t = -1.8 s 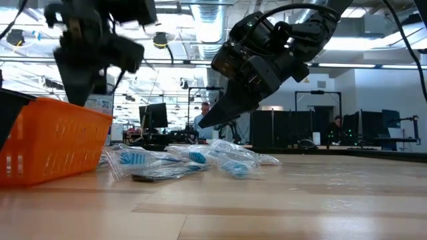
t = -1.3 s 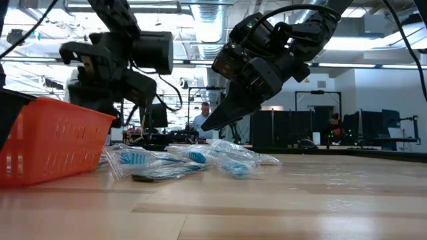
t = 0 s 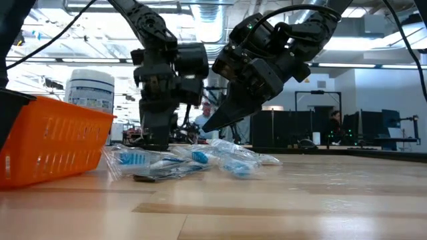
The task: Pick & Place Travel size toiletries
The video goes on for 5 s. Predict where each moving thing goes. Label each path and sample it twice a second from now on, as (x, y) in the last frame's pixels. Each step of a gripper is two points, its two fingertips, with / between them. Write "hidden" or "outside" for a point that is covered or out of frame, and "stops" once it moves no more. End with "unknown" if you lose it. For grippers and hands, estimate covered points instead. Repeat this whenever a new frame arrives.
clear plastic toiletry packet: (259, 159) (259, 159) (259, 159) (259, 159) (259, 159) (259, 159) (259, 159) (257, 159) (242, 124) (220, 65) (216, 2)
robot's left gripper: (163, 145)/(163, 145) (162, 117)/(162, 117) (201, 90)/(201, 90) (161, 40)/(161, 40) (155, 43)/(155, 43) (158, 41)/(158, 41) (158, 38)/(158, 38) (158, 38)/(158, 38) (158, 38)/(158, 38) (159, 39)/(159, 39) (164, 20)/(164, 20)
robot's right gripper: (207, 127)/(204, 129) (208, 129)/(206, 131) (211, 136)/(211, 138) (206, 98)/(207, 102) (254, 118)/(255, 123) (269, 129)/(271, 135) (264, 149)/(271, 160) (250, 150)/(255, 162) (242, 148)/(242, 149) (228, 67)/(228, 67) outside

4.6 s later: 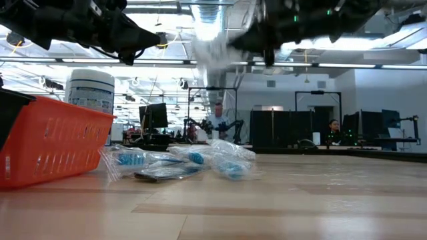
robot's left gripper: (159, 40)/(159, 40) (163, 5)/(163, 5) outside outside outside outside outside outside outside outside outside
robot's right gripper: (227, 42)/(227, 42) outside outside outside outside outside outside outside outside outside outside

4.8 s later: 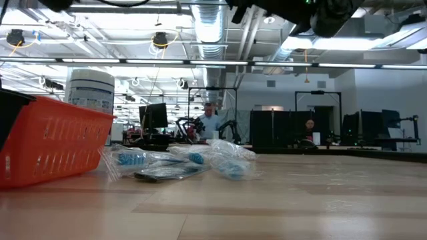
robot's left gripper: outside outside outside outside outside outside outside outside (129, 8)/outside (155, 30)/(158, 14) (167, 75)/(171, 68)
robot's right gripper: outside outside outside outside outside outside outside outside outside/(243, 6) outside/(245, 18) (264, 9)/(261, 28)

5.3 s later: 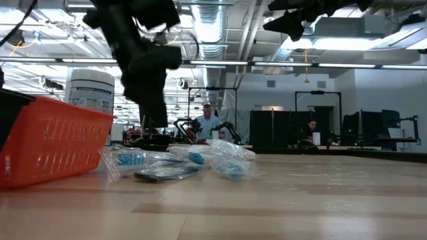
flat white toiletry packet: hidden hidden hidden hidden (149, 93) (98, 43) (93, 52) (89, 61) hidden hidden hidden
robot's left gripper: (162, 121)/(165, 119) (155, 138)/(156, 141) (149, 154)/(150, 157) (145, 161)/(145, 161) (146, 98)/(146, 98) (100, 47)/(98, 43) (81, 73)/(78, 69) (71, 81)/(68, 76) (51, 101)/(47, 97) (43, 93)/(39, 88) (26, 138)/(22, 135)
robot's right gripper: (268, 8)/(263, 27) (268, 9)/(263, 27) (268, 8)/(263, 27) (268, 8)/(263, 27) outside/(257, 12) (235, 22)/(237, 31) (235, 36)/(240, 44) (237, 35)/(242, 44) (235, 48)/(239, 58) (232, 41)/(236, 52) (234, 43)/(238, 54)

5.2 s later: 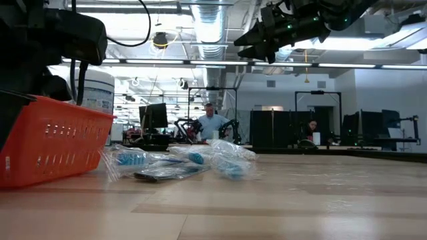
robot's left gripper: (29, 138)/(24, 135) (29, 156)/(25, 155) (32, 155)/(22, 152) (57, 99)/(54, 93) (113, 55)/(112, 53) (153, 47)/(154, 47) (173, 30)/(173, 30) (175, 28)/(175, 28) (171, 45)/(171, 45) (165, 65)/(166, 65) (158, 87)/(158, 87)
robot's right gripper: (234, 43)/(238, 54) (234, 44)/(238, 54) (234, 44)/(238, 54) (234, 44)/(238, 54) (235, 47)/(239, 57) (238, 52)/(243, 62) (235, 49)/(239, 59) (243, 67)/(248, 78) (239, 60)/(244, 71) (235, 53)/(235, 62) (227, 63)/(224, 72)

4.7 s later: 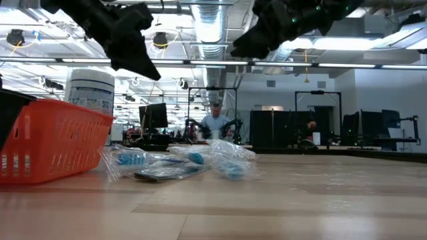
robot's left gripper: (159, 77)/(159, 77) (155, 98)/(155, 98) (132, 125)/(132, 125) (137, 132)/(137, 132) (142, 153)/(142, 153) (160, 145)/(160, 145) (164, 133)/(164, 133) (148, 145)/(148, 145) (140, 142)/(140, 142) (132, 156)/(132, 156) (144, 158)/(144, 158)
robot's right gripper: (233, 45)/(231, 54) (213, 77)/(212, 83) (182, 93)/(181, 93) (194, 103)/(194, 103) (207, 105)/(207, 105) (209, 101)/(209, 101) (196, 20)/(196, 20) (246, 39)/(246, 39) (223, 77)/(223, 77) (213, 92)/(213, 92) (216, 93)/(215, 94)

